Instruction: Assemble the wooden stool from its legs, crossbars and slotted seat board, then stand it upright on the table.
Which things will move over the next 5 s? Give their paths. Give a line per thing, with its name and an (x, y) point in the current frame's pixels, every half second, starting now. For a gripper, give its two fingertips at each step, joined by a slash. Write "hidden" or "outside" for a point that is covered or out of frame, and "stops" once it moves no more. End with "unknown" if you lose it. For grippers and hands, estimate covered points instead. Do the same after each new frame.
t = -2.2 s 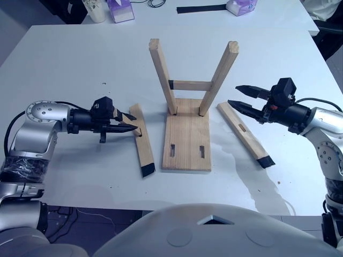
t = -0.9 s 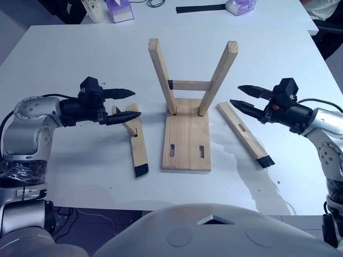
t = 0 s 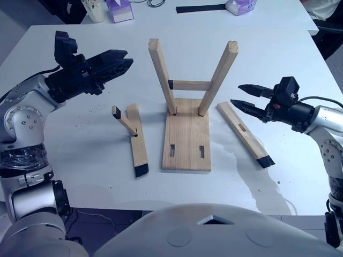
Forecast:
wooden leg with crossbar: (134, 135) (137, 138) (137, 138) (137, 138) (138, 138) (132, 135) (126, 131) (120, 128) (119, 128) (117, 125) (113, 115)
left gripper: (128, 52)/(133, 60) (146, 89)/(151, 99) (147, 110)/(152, 120) (148, 130)/(154, 140) (150, 151)/(156, 161) (141, 142)/(147, 149) (132, 133)/(139, 138) (123, 124)/(130, 127) (123, 130)/(132, 134) (120, 138)/(130, 139) (109, 129)/(120, 130)
right gripper: (238, 86)/(230, 100) (235, 92)/(227, 105) (239, 92)/(231, 105) (243, 92)/(234, 105) (247, 92)/(238, 104) (250, 93)/(240, 105) (252, 94)/(243, 106) (255, 94)/(245, 107) (254, 96)/(244, 109) (253, 96)/(243, 108) (255, 87)/(245, 99)

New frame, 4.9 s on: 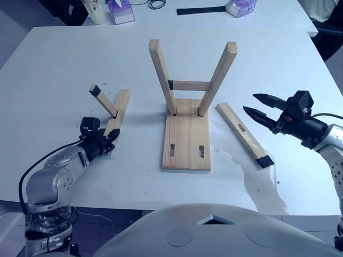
wooden leg with crossbar: (113, 115) hidden hidden (236, 37) (237, 42) (240, 45) (244, 49) (226, 119) (223, 137) (221, 134) (218, 132)
left gripper: (109, 129)/(120, 130) outside outside (195, 64)/(208, 88) (197, 71)/(209, 95) (195, 74)/(206, 98) (165, 87)/(174, 109) (138, 90)/(150, 109) (140, 92)/(152, 110) (142, 91)/(153, 109) (143, 90)/(154, 108)
right gripper: (252, 95)/(243, 107) (263, 57)/(253, 71) (255, 25)/(255, 47) (241, 13)/(255, 44) (232, 28)/(241, 57) (228, 41)/(231, 66) (236, 48)/(235, 73) (220, 117)/(220, 135) (215, 132)/(217, 150) (214, 131)/(215, 149) (213, 130)/(212, 148)

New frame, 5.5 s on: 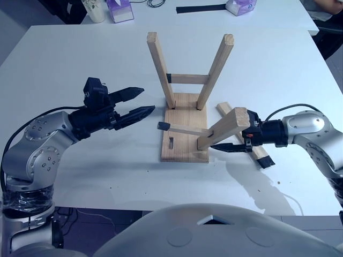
slotted wooden leg with black tip: (245, 135) (245, 135) (244, 135) (244, 134) (248, 109) (264, 44) (241, 14) (215, 25) (210, 28) (203, 25) (197, 23)
left gripper: (144, 89)/(155, 107) (136, 81)/(149, 97) (128, 73)/(143, 88) (121, 65)/(136, 78) (110, 31)/(128, 43) (148, 7)/(169, 11) (195, 0)/(216, 5) (218, 3)/(229, 24) (216, 4)/(225, 29) (202, 2)/(216, 21) (188, 0)/(207, 13)
right gripper: (212, 129)/(210, 146) (225, 131)/(220, 147) (238, 133)/(229, 147) (252, 135)/(239, 147) (260, 113)/(249, 122) (269, 42)/(260, 57) (252, 20)/(245, 43) (239, 38)/(233, 65) (239, 45)/(234, 72) (239, 49)/(235, 76) (239, 53)/(235, 80)

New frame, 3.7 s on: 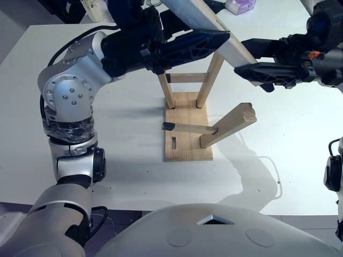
wooden leg with crossbar: (219, 126) (219, 126) (219, 126) (220, 126) (222, 125) (224, 124) stops
slotted wooden leg with black tip: (213, 29) (207, 27) (201, 24) (192, 30) (174, 65) (155, 100) (139, 124) (139, 114) (149, 120) (152, 128) (154, 128)
left gripper: (225, 5)/(230, 34) (211, 3)/(221, 26) (196, 2)/(212, 18) (183, 8)/(202, 20) (172, 48)/(186, 61) (161, 88)/(170, 103) (153, 117)/(157, 134) (156, 108)/(161, 126) (163, 113)/(167, 131) (166, 121)/(169, 138) (168, 122)/(170, 139)
right gripper: (240, 42)/(234, 70) (239, 47)/(234, 73) (239, 51)/(235, 77) (240, 57)/(237, 83) (246, 71)/(243, 95) (252, 84)/(250, 107) (257, 96)/(255, 117) (254, 96)/(252, 118) (252, 95)/(251, 118) (252, 97)/(251, 120) (252, 98)/(250, 122)

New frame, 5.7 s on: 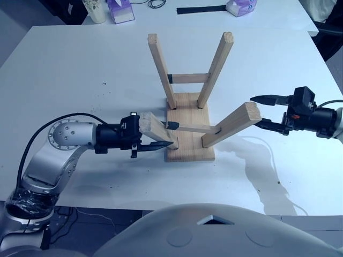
wooden seat board with two legs and crossbar: (190, 103) (181, 94) (183, 92) (184, 90) (184, 89) (183, 87) (184, 86) stops
wooden leg with crossbar: (222, 125) (214, 111) (217, 107) (220, 104) (220, 101) (220, 99) (221, 97) (222, 97) (221, 97) (221, 97) (218, 96)
slotted wooden leg with black tip: (158, 131) (154, 117) (159, 114) (162, 112) (162, 109) (163, 107) (165, 106) (166, 105) stops
left gripper: (170, 125)/(174, 142) (166, 112)/(169, 128) (169, 110)/(174, 125) (171, 107)/(177, 123) (171, 105)/(177, 120) (173, 103)/(178, 118) (174, 102)/(180, 117) (176, 102)/(180, 116) (176, 101)/(180, 115) stops
right gripper: (250, 99)/(249, 122) (249, 96)/(243, 115) (219, 31)/(203, 53) (195, 44)/(179, 59) (186, 75)/(173, 86) (190, 70)/(177, 82) (180, 86)/(168, 99) outside outside outside (251, 49)/(234, 59)

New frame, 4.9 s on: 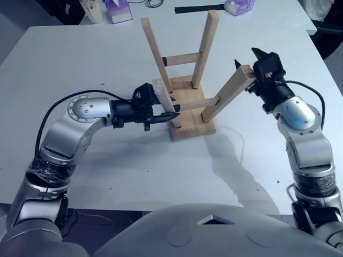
wooden seat board with two legs and crossbar: (185, 84) (183, 83) (171, 90) (161, 94) (159, 93) (159, 93) (159, 93) (161, 96) (172, 111) (173, 115) (174, 116)
wooden leg with crossbar: (220, 96) (219, 95) (215, 103) (211, 100) (211, 90) (211, 90) (211, 90) (213, 88) (225, 79) stops
slotted wooden leg with black tip: (167, 103) (166, 101) (171, 105) (173, 112) (175, 117) (175, 117) (175, 117) (184, 118) (229, 119) (235, 120) (236, 122)
left gripper: (176, 100)/(180, 114) (175, 100)/(182, 117) (179, 107)/(189, 127) (176, 110)/(186, 132) (161, 111)/(171, 133) (131, 113)/(141, 130) (130, 96)/(140, 111) (131, 88)/(141, 101) (138, 111)/(150, 127) (132, 118)/(143, 129) (138, 122)/(149, 134)
right gripper: (251, 48)/(234, 59) (250, 46)/(234, 58) (254, 53)/(239, 65) (259, 58)/(244, 68) (261, 64)/(247, 73) (247, 98)/(238, 109) (227, 113)/(221, 124) (214, 124)/(211, 135) (230, 115)/(226, 125) (248, 118)/(243, 129) (238, 125)/(234, 136)

